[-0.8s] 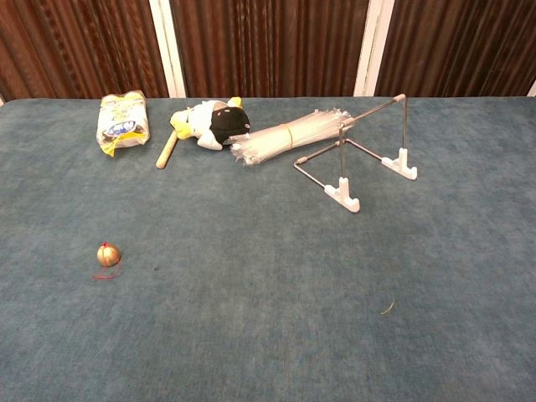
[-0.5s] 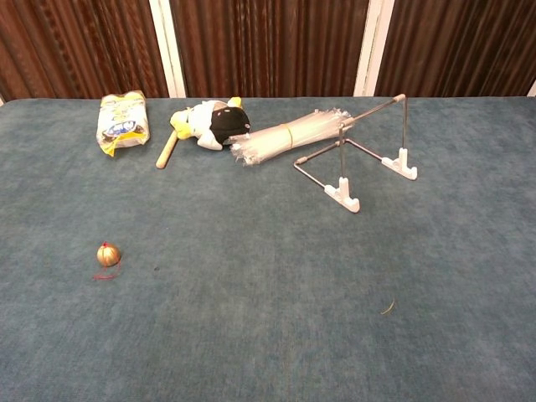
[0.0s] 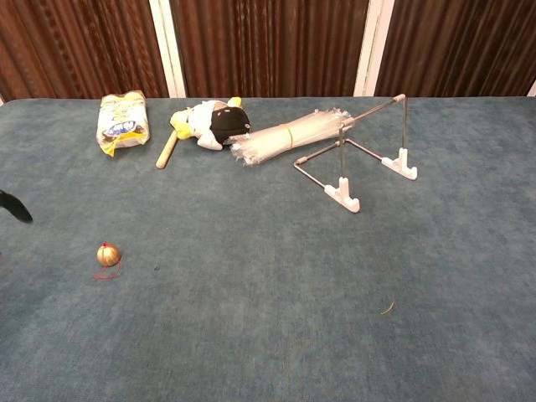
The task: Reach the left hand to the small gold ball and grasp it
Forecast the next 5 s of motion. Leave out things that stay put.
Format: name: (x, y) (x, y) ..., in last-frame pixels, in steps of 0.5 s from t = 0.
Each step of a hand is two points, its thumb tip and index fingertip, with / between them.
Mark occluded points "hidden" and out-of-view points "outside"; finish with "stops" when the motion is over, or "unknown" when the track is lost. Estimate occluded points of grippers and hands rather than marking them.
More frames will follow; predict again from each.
small gold ball with red string: (108, 255) (108, 255) (108, 255) (108, 255) (108, 255) (109, 255) (110, 255) (109, 241) (103, 228) (106, 233) (112, 247)
left robot hand: (0, 255)/(30, 221) (60, 243)/(75, 230) (83, 247)/(95, 236) (101, 249)/(110, 241) (102, 249)/(108, 244) (103, 249)/(106, 245) (104, 247)/(106, 245) (100, 229)/(105, 228) (94, 217)/(99, 216) (97, 222)/(102, 222) (106, 236)/(110, 237)

